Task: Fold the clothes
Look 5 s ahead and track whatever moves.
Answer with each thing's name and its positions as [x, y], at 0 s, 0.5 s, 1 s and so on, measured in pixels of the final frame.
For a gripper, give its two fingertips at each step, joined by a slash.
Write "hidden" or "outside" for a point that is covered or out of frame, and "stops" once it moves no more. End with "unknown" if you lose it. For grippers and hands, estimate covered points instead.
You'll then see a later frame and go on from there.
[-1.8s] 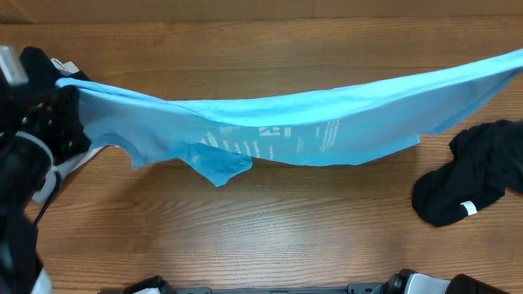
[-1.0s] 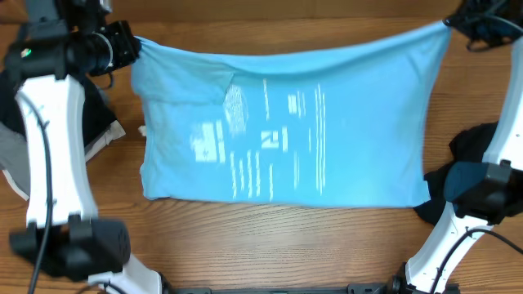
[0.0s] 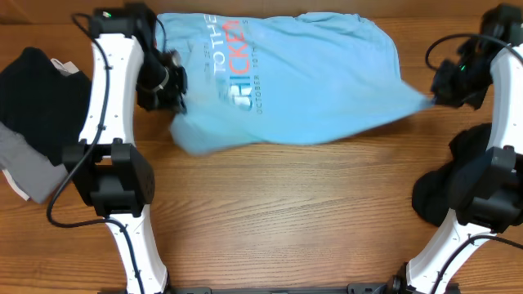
light blue printed t-shirt: [279, 80] [277, 98] [274, 116] [272, 114] [272, 106] [274, 99] stops
robot's left gripper: [185, 113]/[186, 113] [174, 164]/[174, 164] [148, 186]/[148, 186] [151, 178]/[151, 177] [147, 145]/[147, 145] [158, 126]/[158, 126] [170, 121]/[170, 121] [168, 115]/[168, 115] [169, 118]/[172, 115] [221, 128]/[235, 128] [235, 143]/[247, 146]
robot's right gripper: [431, 106]/[431, 106] [443, 147]/[443, 147] [449, 172]/[449, 172] [432, 149]/[432, 149] [435, 118]/[436, 119] [434, 116]/[434, 116] [420, 100]/[421, 100] [414, 102]/[420, 105] [403, 131]/[406, 132] stops

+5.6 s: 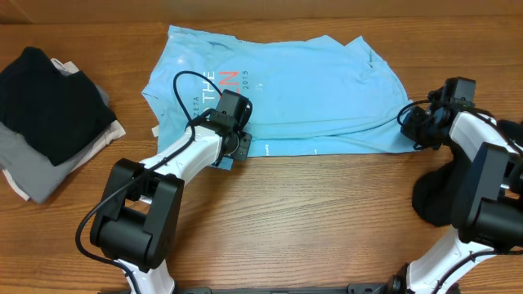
light blue printed t-shirt: [274, 99] [274, 98] [274, 98] [274, 98] [274, 98] [274, 98] [274, 99] [266, 110] [265, 113] stops
robot's left gripper: [232, 145]/[236, 146] [232, 112]/[232, 112] [213, 112]/[226, 114] [207, 149]/[218, 149] [187, 122]/[199, 121] [187, 121]/[197, 120] [191, 150]/[197, 150] [173, 165]/[178, 164] [169, 193]/[171, 192] [146, 184]/[150, 183] [156, 175]/[166, 172]
robot's right gripper: [403, 131]/[406, 132] [403, 131]/[406, 133] [403, 131]/[406, 133] [403, 132]/[406, 133] [403, 132]/[405, 134] [403, 133]/[405, 134] [401, 136]/[403, 138] [400, 144]/[402, 145] [403, 172]/[404, 173] stops

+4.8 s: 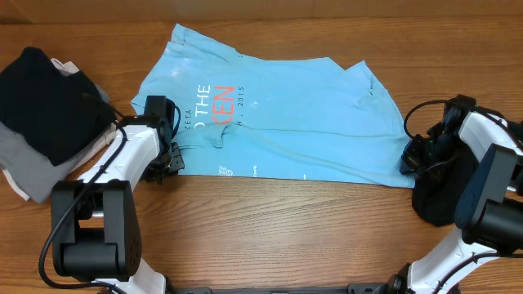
light blue printed t-shirt: [266, 116] [266, 116] [266, 116] [266, 117] [266, 117] [265, 119] [262, 128] stops
robot's left gripper: [155, 177]/[164, 174] [154, 174]/[158, 173] [125, 168]/[126, 168] [106, 164]/[117, 162] [166, 148]/[169, 147] [163, 170]/[167, 170] [160, 190]/[162, 190] [151, 113]/[185, 108] [146, 65]/[175, 61] [152, 67]/[175, 64] [167, 70]/[167, 70]
robot's right gripper: [403, 172]/[404, 173] [403, 172]/[404, 173] [403, 172]/[404, 173] [403, 172]/[404, 173] [403, 169]/[404, 170] [405, 174]/[406, 175] [422, 172]/[424, 173] [390, 124]/[411, 136] [375, 122]/[402, 136] [376, 123]/[401, 136] [381, 116]/[408, 129]

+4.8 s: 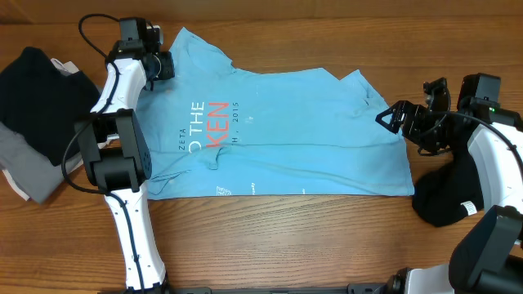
light blue printed t-shirt: [261, 131] [261, 131] [261, 132] [261, 132] [261, 132] [263, 134] [268, 144] [273, 153] [274, 157] [274, 161] [275, 165]
robot's left gripper: [162, 69]/[170, 68] [177, 73]/[178, 73] [186, 81]/[187, 81] [186, 81]/[187, 81] [186, 81]/[187, 81] [187, 84]/[187, 84] [170, 88]/[170, 88] [148, 112]/[148, 112] [130, 122]/[130, 122] [139, 144]/[139, 144] [139, 162]/[139, 162]
robot's right gripper: [377, 119]/[403, 132] [390, 105]/[416, 115] [350, 75]/[376, 77] [345, 78]/[363, 78] [355, 78]/[359, 78] [370, 83]/[370, 83] [422, 93]/[422, 93] [424, 106]/[424, 106] [442, 119]/[442, 120] [438, 134]/[438, 134] [433, 152]/[434, 153]

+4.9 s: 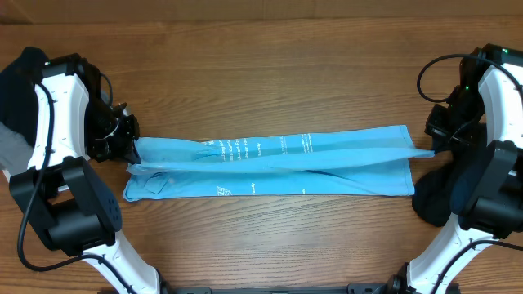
light blue printed t-shirt: [275, 165] [275, 166] [275, 166] [275, 166] [282, 163] [289, 159] [269, 162] [261, 163] stops
robot's left gripper: [140, 162]/[140, 162] [136, 163]/[140, 162] [174, 148]/[181, 146] [186, 144]/[192, 143] [185, 145]/[193, 143] [177, 146]/[185, 144] stops
robot's right gripper: [432, 151]/[432, 152] [429, 151]/[438, 155] [411, 151]/[432, 160] [389, 163]/[413, 172] [396, 169]/[396, 169] [418, 136]/[419, 136] [337, 148]/[339, 148] [303, 155]/[308, 153] [287, 157]/[299, 153] [312, 143]/[330, 140] [301, 150]/[319, 149]

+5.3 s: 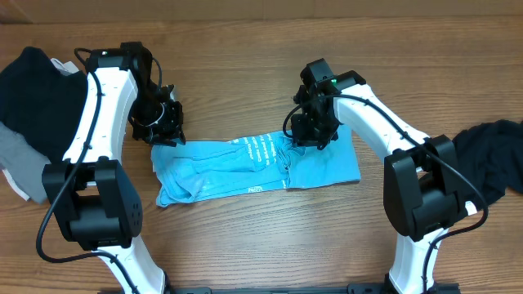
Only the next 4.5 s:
robot's left gripper: [177, 145]/[185, 143] [177, 145]/[185, 143] [172, 153]/[189, 148] [172, 153]/[189, 148] [172, 153]/[189, 148] [172, 153]/[189, 148] [172, 153]/[189, 148] [163, 162]/[187, 156] [158, 181]/[191, 174] [156, 184]/[193, 174]
robot's right gripper: [294, 145]/[304, 145] [271, 142]/[288, 138] [325, 125]/[353, 125] [274, 178]/[295, 169] [281, 169]/[289, 166] [293, 174]/[293, 174] [295, 177]/[296, 177] [284, 173]/[304, 165] [317, 144]/[354, 141] [335, 139]/[374, 142]

